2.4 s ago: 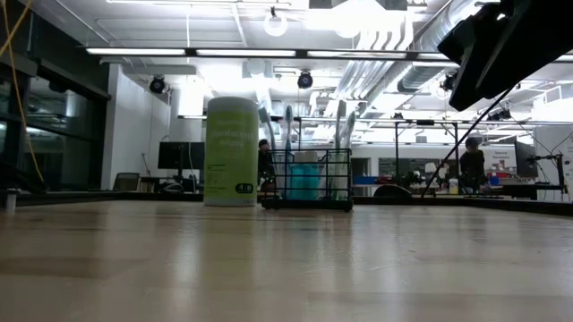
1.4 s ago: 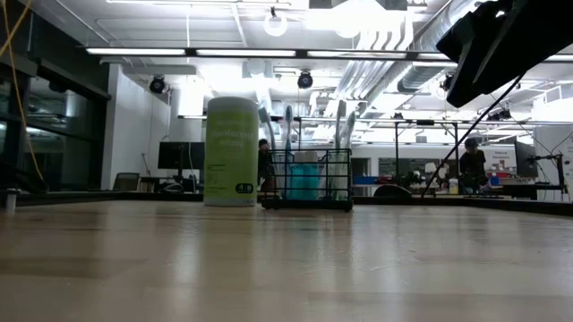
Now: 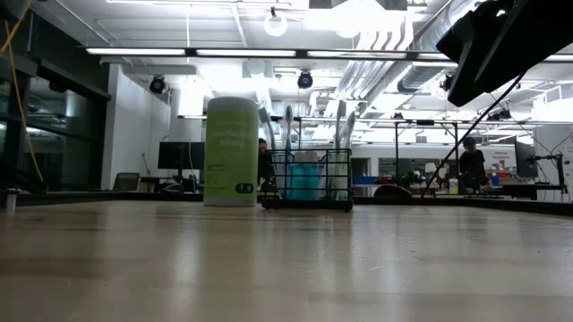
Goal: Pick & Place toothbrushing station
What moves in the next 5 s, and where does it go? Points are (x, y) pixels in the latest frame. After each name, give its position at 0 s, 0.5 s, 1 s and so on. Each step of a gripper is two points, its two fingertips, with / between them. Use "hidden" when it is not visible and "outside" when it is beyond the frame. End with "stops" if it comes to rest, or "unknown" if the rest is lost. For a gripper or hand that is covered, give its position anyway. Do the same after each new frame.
blue and white toothbrush: hidden (3, 86) (2, 88) (2, 89) (23, 90) (49, 91) hidden hidden hidden hidden hidden
robot's left gripper: outside outside outside outside outside (32, 49)/(29, 47) outside outside outside outside outside
robot's right gripper: (480, 89)/(456, 102) (480, 88)/(456, 101) (480, 88)/(456, 101) (480, 88)/(456, 101) (480, 88)/(456, 101) (477, 86)/(454, 99) (477, 86)/(454, 99) (473, 78)/(450, 93) (437, 68)/(421, 80) (429, 56)/(414, 70) (410, 17)/(397, 39)

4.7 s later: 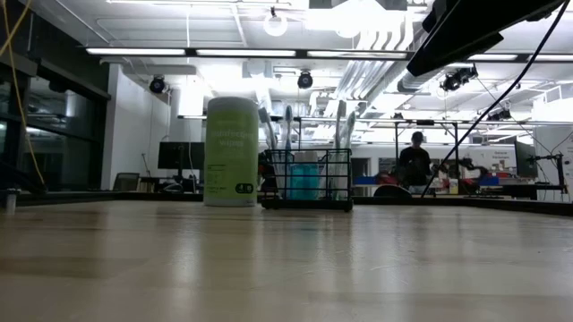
robot's right gripper: (429, 56)/(414, 70) outside/(392, 13) outside outside outside outside outside outside outside outside outside

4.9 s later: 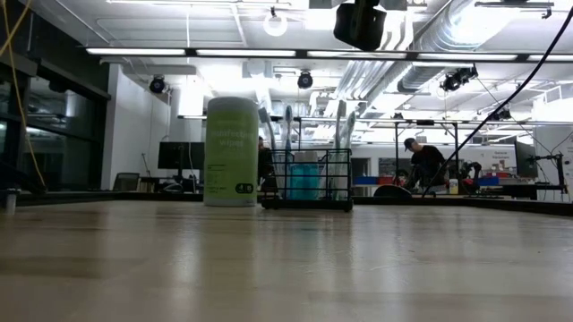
blue and white toothbrush: hidden hidden hidden hidden hidden hidden (265, 72) (273, 81) (278, 87) (278, 97) (278, 116)
robot's right gripper: outside outside outside outside outside (267, 20)/(267, 22) (262, 36)/(262, 37) (270, 55)/(270, 55) (271, 59)/(271, 59) (274, 72)/(274, 72) (271, 89)/(271, 89)

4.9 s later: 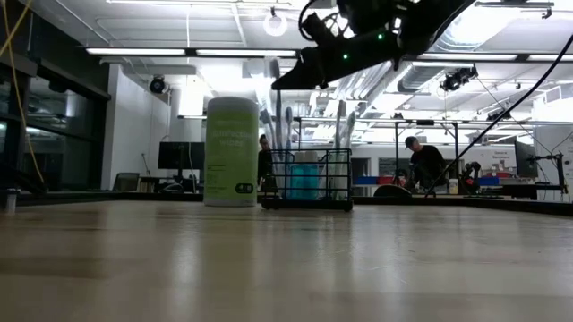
blue and white toothbrush: (278, 111) (278, 134) (279, 144) (279, 150) stops
robot's right gripper: (272, 85)/(272, 85) (272, 107)/(272, 107) (276, 112)/(277, 112) (270, 120)/(271, 121) (268, 121)/(271, 123) (268, 122)/(271, 123) (268, 122)/(272, 124) (269, 124)/(273, 123) (279, 104)/(283, 104) (286, 97)/(289, 97) (318, 48)/(319, 52)

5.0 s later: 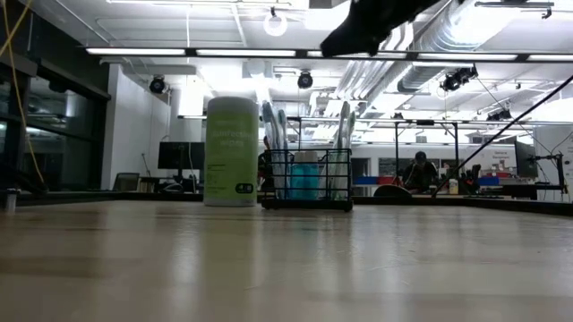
robot's left gripper: outside outside outside (286, 22)/(281, 18) (357, 84)/(358, 79) (352, 126)/(352, 121) (325, 107)/(322, 100) (279, 121)/(273, 114) (268, 127)/(260, 120) (269, 121)/(261, 112) (268, 119)/(260, 111)
robot's right gripper: (318, 48)/(319, 52) (370, 27)/(368, 35) outside/(405, 9) (458, 3)/(451, 16) (497, 2)/(485, 17) (495, 9)/(484, 21) (489, 46)/(480, 56) (474, 62)/(467, 71) (473, 69)/(465, 79) (495, 45)/(481, 59) (466, 88)/(458, 97)

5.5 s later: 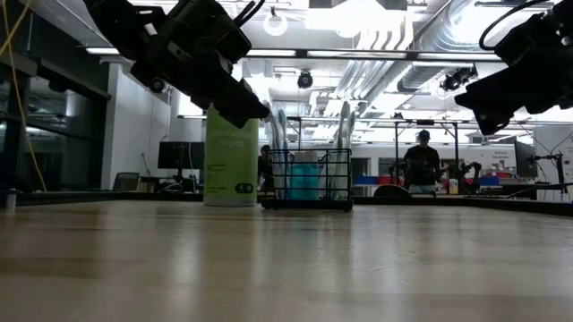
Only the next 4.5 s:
robot's left gripper: (265, 113)/(254, 103) (265, 113)/(256, 104) (211, 113)/(202, 105) (179, 126)/(168, 120) (169, 130)/(161, 125) (169, 140)/(165, 137) (162, 134)/(158, 130) (159, 130)/(158, 128) stops
robot's right gripper: (464, 95)/(455, 103) (455, 105)/(448, 113) (456, 105)/(449, 113) (460, 101)/(452, 109) stops

